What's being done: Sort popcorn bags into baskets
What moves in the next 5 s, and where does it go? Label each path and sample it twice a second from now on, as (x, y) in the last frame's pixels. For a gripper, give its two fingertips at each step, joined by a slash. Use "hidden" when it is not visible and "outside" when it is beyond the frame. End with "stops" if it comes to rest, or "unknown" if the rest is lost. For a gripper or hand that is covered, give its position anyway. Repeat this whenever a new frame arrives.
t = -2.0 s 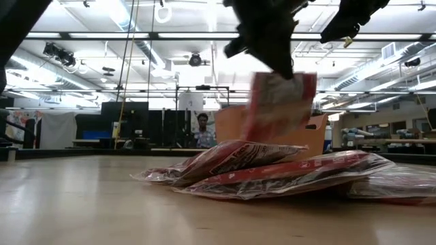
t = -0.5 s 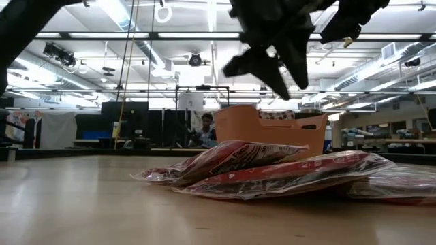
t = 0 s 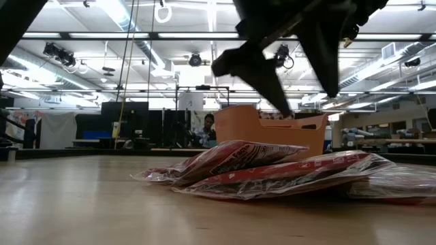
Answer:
red wrapped popcorn bag: (219, 163) (215, 166) (196, 168) (251, 123) (278, 95) (260, 91) (260, 122) (263, 123) stops
red wrapped popcorn bag: (287, 176) (281, 171) (287, 167) (293, 175) (296, 180) stops
robot's left gripper: (287, 113)/(331, 96) (272, 150)/(313, 148) (264, 162)/(268, 163) (276, 90)/(277, 90) (293, 59)/(293, 59) (267, 71)/(267, 71) (256, 109)/(257, 110) (276, 86)/(281, 82) (265, 39)/(266, 38) outside outside
robot's right gripper: (319, 37)/(319, 43) (319, 37)/(319, 44) (318, 36)/(318, 43) (318, 35)/(317, 41) (319, 35)/(318, 42) (319, 33)/(320, 40) (319, 34)/(320, 41) (325, 25)/(322, 35) (345, 19)/(334, 33) outside/(343, 10) (391, 10)/(349, 29)

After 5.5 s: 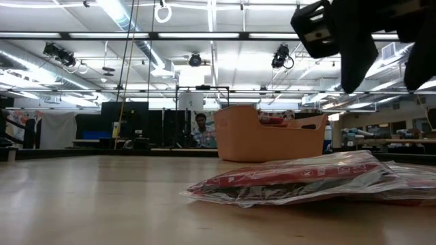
red wrapped popcorn bag: (296, 180) (288, 176) (281, 172) (278, 142) (275, 89) (267, 77) (272, 126) (272, 129) (272, 123) stops
robot's right gripper: (405, 82)/(348, 88) (401, 121)/(344, 115) (376, 173)/(337, 162) (321, 121)/(320, 121) (283, 54)/(283, 54) (271, 65)/(271, 65) (268, 124)/(268, 124) (273, 128)/(273, 128) (268, 118)/(268, 118) (273, 117)/(269, 114) (299, 93)/(289, 95)

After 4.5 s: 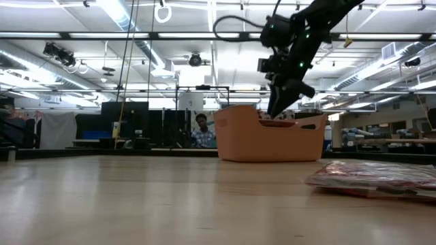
red wrapped popcorn bag: (381, 180) (381, 180) (381, 180) (381, 180) (389, 180) (391, 180) (383, 178) (375, 164) (356, 128) (294, 78) (272, 93)
robot's right gripper: (273, 117)/(269, 114) (299, 93)/(289, 95) (415, 104)/(382, 106) outside/(435, 160) outside/(422, 163) outside outside/(426, 178) outside (384, 107)/(384, 107) (316, 65)/(316, 65) (284, 75)/(284, 75)

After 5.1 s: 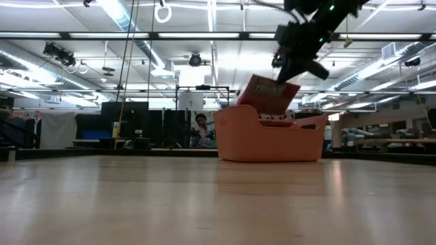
red wrapped popcorn bag: (268, 97) (269, 105) (271, 113) (272, 120) stops
robot's left gripper: outside outside outside (112, 11)/(112, 10) (105, 34)/(105, 33) (110, 61)/(110, 61) (110, 61)/(111, 60) (111, 70)/(111, 68) stops
robot's right gripper: (280, 81)/(280, 81) (276, 120)/(275, 119) (275, 102)/(273, 99) (286, 59)/(284, 63) (302, 55)/(301, 63) (317, 53)/(315, 62) (322, 76)/(322, 85) (322, 95)/(324, 101) stops

